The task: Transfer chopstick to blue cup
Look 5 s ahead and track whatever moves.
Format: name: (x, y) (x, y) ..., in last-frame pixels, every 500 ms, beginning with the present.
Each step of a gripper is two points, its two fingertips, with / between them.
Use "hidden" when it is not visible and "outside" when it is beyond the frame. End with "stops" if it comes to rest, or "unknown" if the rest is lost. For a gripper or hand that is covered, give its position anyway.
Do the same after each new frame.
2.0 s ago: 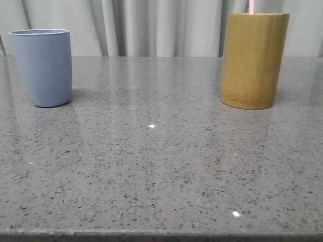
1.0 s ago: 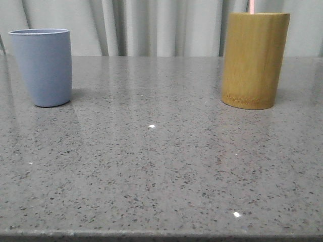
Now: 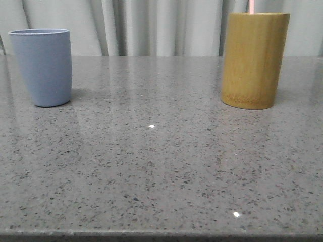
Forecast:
blue cup: (44, 68) (44, 68) (44, 68) (44, 68) (44, 68) (47, 60) (82, 51) (132, 55) (146, 62) (151, 66) (151, 66)
black gripper: outside outside outside (1, 6)/(30, 4) (9, 38)/(30, 32) (16, 50)/(30, 43) (52, 40)/(63, 36) (105, 45)/(118, 40) (115, 53)/(135, 45) (119, 35)/(143, 27) outside

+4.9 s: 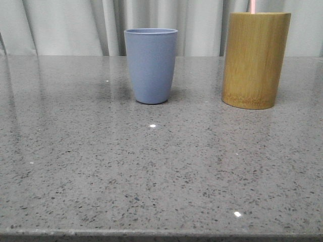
pink chopstick: (251, 29) (251, 29) (251, 29) (251, 29) (251, 29) hidden hidden hidden (146, 18) (144, 27) (143, 28)

